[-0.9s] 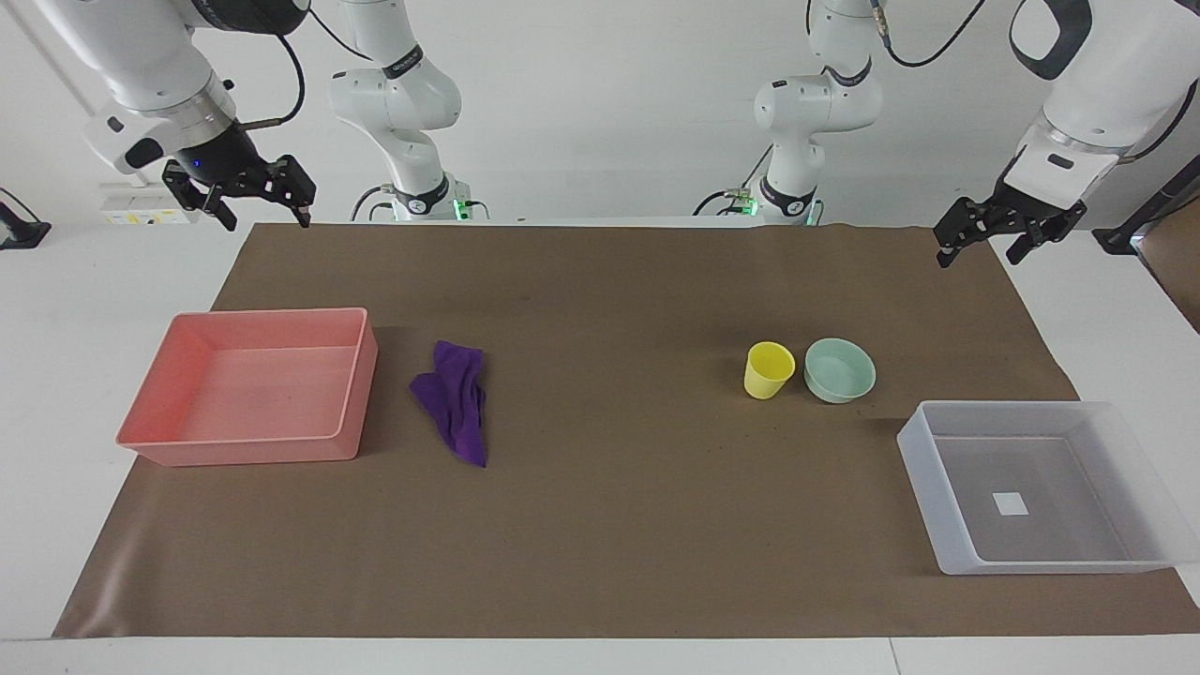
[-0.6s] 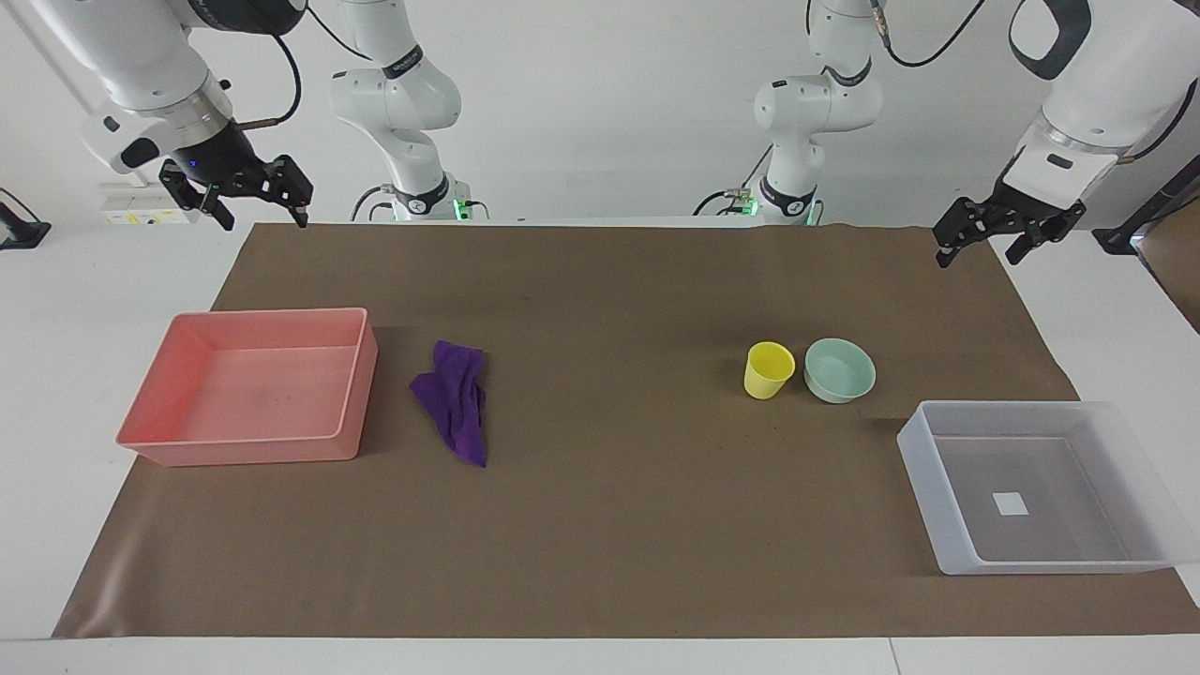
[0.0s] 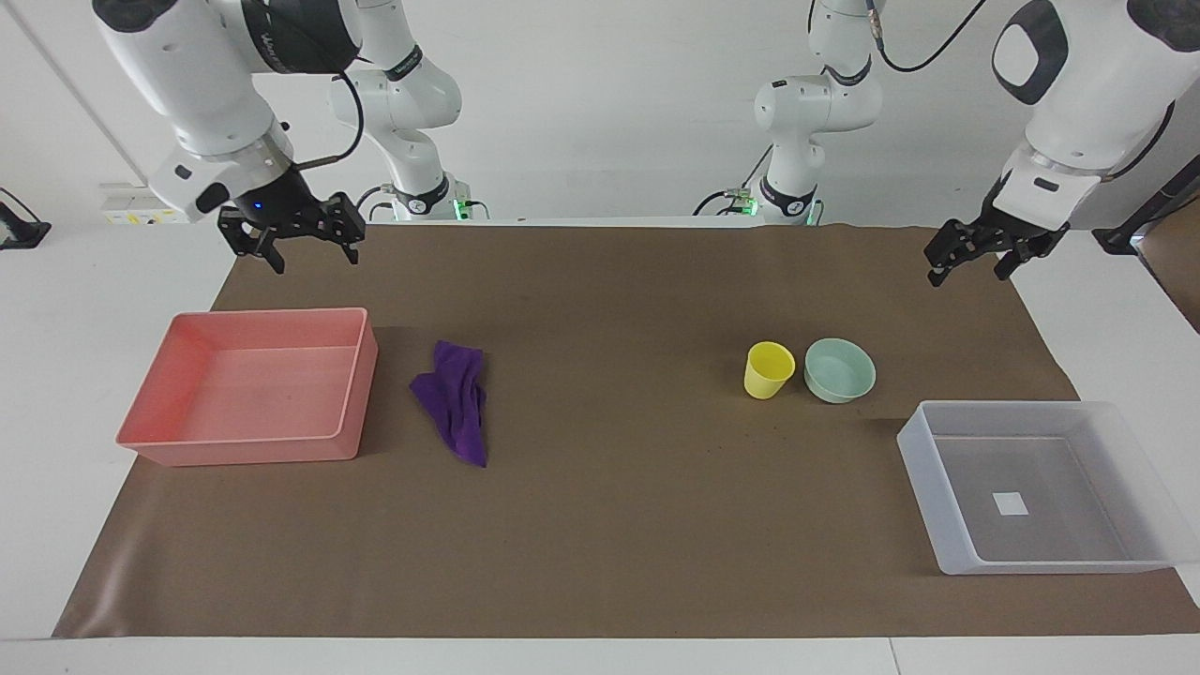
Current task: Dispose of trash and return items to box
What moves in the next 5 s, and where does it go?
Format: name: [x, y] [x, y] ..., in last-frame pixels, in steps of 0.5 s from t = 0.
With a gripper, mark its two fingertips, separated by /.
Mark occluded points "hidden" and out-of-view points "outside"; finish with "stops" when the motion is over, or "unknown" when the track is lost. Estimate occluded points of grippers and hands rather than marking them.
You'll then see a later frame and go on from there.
purple cloth: [452, 398] [452, 398] [452, 398] [453, 401] [453, 403] [425, 372] [340, 325] [261, 307] [244, 342] [253, 373] [268, 385]
pale green bowl: [840, 369] [840, 369] [840, 370] [835, 374] [853, 359] [924, 369] [1029, 450] [1047, 508] [1024, 516] stops
robot's left gripper: [940, 279]/[1002, 273] [869, 355]/[918, 344] [841, 379]/[874, 370] [850, 382]/[858, 380] [874, 365]/[875, 365] [946, 341]/[948, 341] [1073, 447]/[1075, 446] [1054, 497]/[1055, 496] [1049, 507]/[1073, 486] [1056, 428]/[1091, 405] [932, 322]/[977, 308]
robot's right gripper: [280, 266]/[348, 258] [379, 342]/[441, 331] [424, 389]/[478, 378] [443, 392]/[478, 385] [456, 388]/[462, 387] [429, 360]/[435, 359] [325, 285]/[332, 285] [225, 277]/[231, 277] [221, 320]/[227, 320] [232, 352]/[239, 352] [216, 348]/[264, 344]

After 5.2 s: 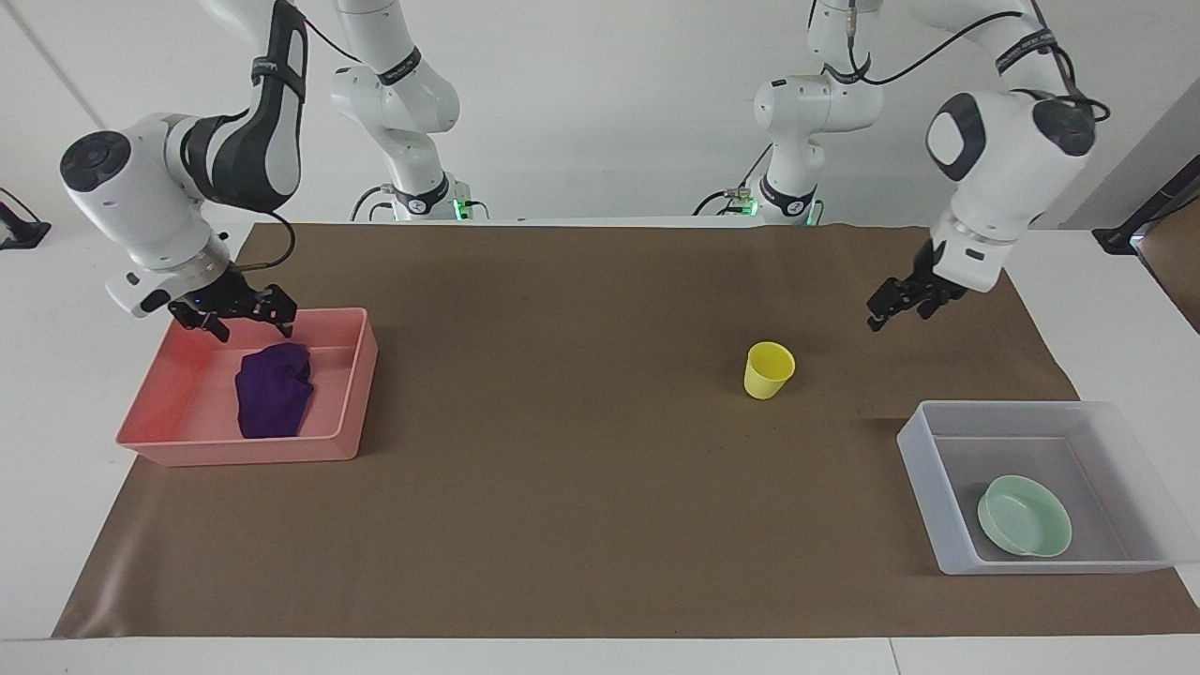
yellow cup: [769, 369] [769, 369] [769, 369] [777, 371] [863, 385] [1040, 418] [1048, 473] [1048, 500] stops
robot's left gripper: [877, 328]/[923, 316] [789, 370]/[831, 358] [775, 375]/[815, 364] [790, 374]/[796, 372] [868, 370]/[869, 369] [1076, 403]/[1076, 402] [1072, 465]/[1073, 464] [1063, 487]/[1067, 481] [1078, 474]/[1104, 442] [1037, 370]/[1076, 341] [927, 273]/[983, 263]
robot's right gripper: [226, 336]/[286, 333] [256, 285]/[319, 282] [242, 220]/[307, 217] [241, 208]/[306, 206] [239, 217]/[305, 215] [248, 219]/[315, 215] [248, 221]/[315, 219] [238, 223]/[306, 222] stops

